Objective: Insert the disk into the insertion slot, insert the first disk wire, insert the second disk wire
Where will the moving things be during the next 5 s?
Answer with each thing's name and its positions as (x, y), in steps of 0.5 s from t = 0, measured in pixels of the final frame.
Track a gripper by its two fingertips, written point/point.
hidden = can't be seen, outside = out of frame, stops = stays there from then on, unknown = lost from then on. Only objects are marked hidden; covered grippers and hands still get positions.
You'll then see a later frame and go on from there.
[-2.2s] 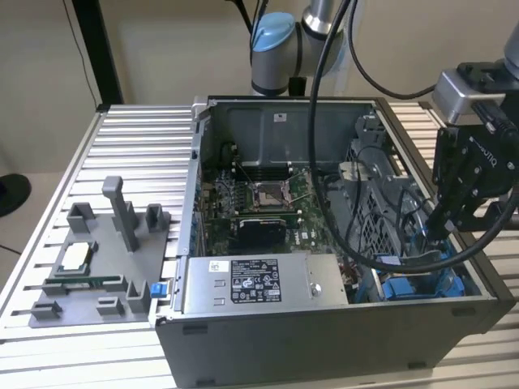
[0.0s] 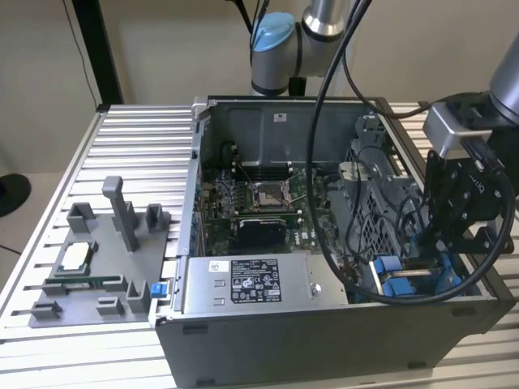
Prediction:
black Robotiq gripper: (418, 243)/(423, 250) (418, 244)/(423, 251) (418, 245)/(423, 252) (418, 246)/(422, 253) (418, 247)/(422, 254) (417, 244)/(425, 257) (418, 239)/(430, 258) (427, 227)/(437, 249) (432, 221)/(443, 244) (437, 220)/(448, 242) (441, 219)/(452, 240)

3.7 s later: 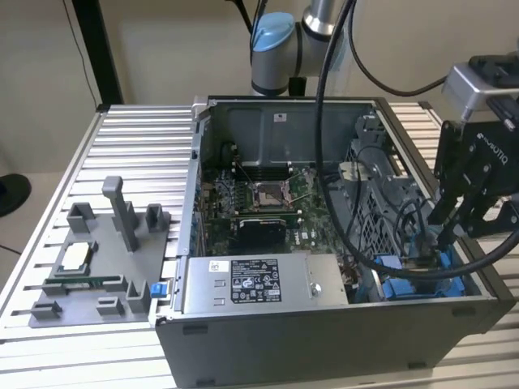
black Robotiq gripper: (430, 222)/(440, 246) (434, 221)/(445, 244) (439, 220)/(450, 241) (443, 219)/(454, 239) (447, 218)/(459, 237) (450, 218)/(462, 237) (452, 219)/(464, 238) (452, 218)/(463, 237) (450, 217)/(462, 237) stops

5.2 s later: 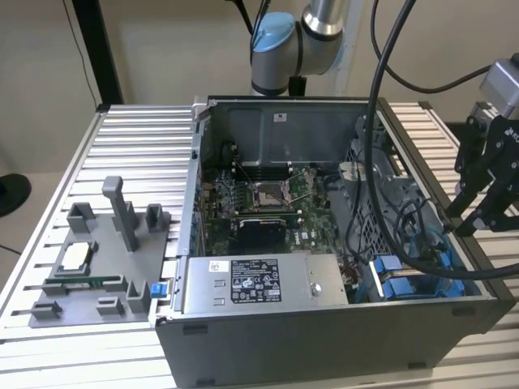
black Robotiq gripper: (448, 215)/(458, 234) (447, 214)/(457, 234) (445, 214)/(456, 234) (444, 214)/(455, 234) (442, 217)/(452, 234) (442, 220)/(446, 229) (441, 219)/(446, 229) (441, 217)/(446, 230) (440, 211)/(447, 231) (442, 213)/(450, 232) (442, 215)/(452, 234)

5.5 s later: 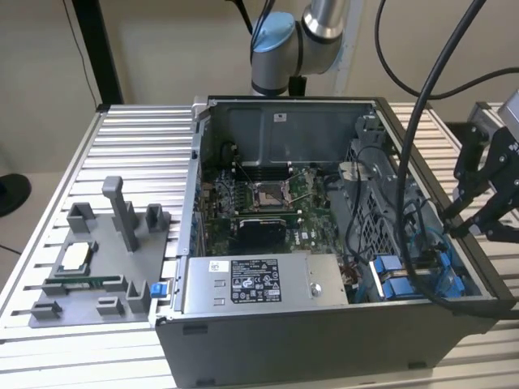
black Robotiq gripper: (442, 217)/(453, 236) (442, 219)/(451, 235) (442, 220)/(450, 234) (443, 221)/(449, 234) (443, 223)/(448, 233) (443, 224)/(446, 232) (440, 223)/(443, 230) (437, 221)/(440, 228) (432, 220)/(435, 228) (426, 219)/(429, 227) (420, 219)/(424, 226)

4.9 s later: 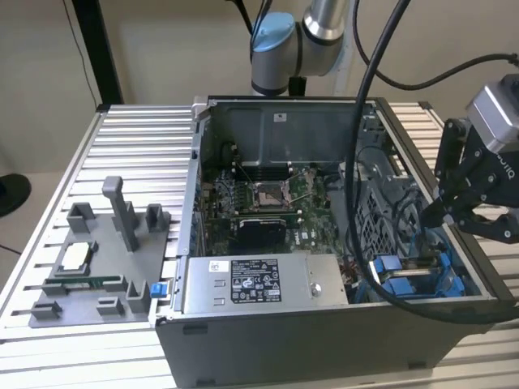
black disk power cable: (404, 211) (402, 212) (401, 213) (399, 214) (397, 215) (397, 217) (397, 218) (396, 220) (396, 223) stops
black Robotiq gripper: (421, 219)/(425, 226) (417, 220)/(421, 227) (414, 221)/(418, 229) (410, 222)/(414, 230) (407, 223)/(411, 231) (405, 226)/(409, 233) (405, 229)/(409, 236) (405, 232)/(409, 239) (404, 237)/(408, 244) (405, 241)/(409, 249) (406, 245)/(410, 252)

